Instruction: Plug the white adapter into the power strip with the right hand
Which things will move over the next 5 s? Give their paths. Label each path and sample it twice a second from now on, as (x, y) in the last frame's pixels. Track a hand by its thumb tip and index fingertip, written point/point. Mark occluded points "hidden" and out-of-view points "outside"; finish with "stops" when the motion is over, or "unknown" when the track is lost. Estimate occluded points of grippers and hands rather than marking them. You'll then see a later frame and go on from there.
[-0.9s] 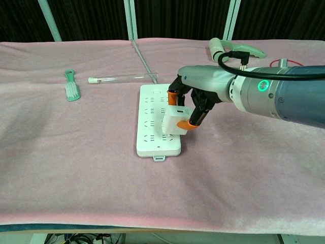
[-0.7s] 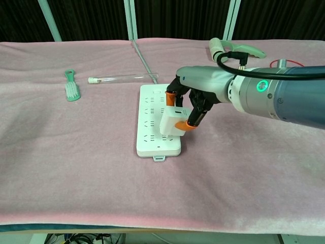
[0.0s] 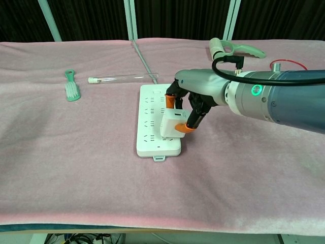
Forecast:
white adapter: (175, 123) (176, 124) (174, 126) (172, 126) (169, 128) (167, 129) (165, 129) (164, 129) (168, 130) (173, 131) (173, 130)
five-fingered robot hand: (175, 127)/(171, 113) (176, 128)/(172, 114) (175, 130)/(170, 116) (172, 132)/(166, 118) (169, 134)/(163, 120) (166, 137)/(160, 122) (164, 139)/(158, 124) (162, 140)/(156, 125) (164, 142)/(158, 127) (170, 146)/(154, 118) (174, 141)/(155, 102)

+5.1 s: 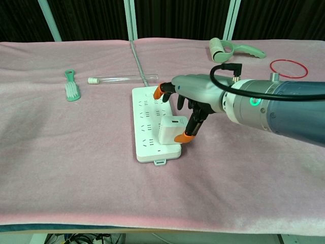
white adapter: (173, 130) (174, 130) (174, 130) (174, 130) (173, 130) (170, 132) (167, 133) (168, 132) stops
five-fingered robot hand: (174, 139)/(155, 99) (184, 108)/(175, 93) (186, 106)/(187, 105) (171, 116)/(173, 114) (166, 120)/(168, 118) (158, 123)/(160, 122) (152, 125)/(155, 124) (157, 121)/(156, 115) (174, 100)/(160, 72) (231, 76)/(214, 18) outside

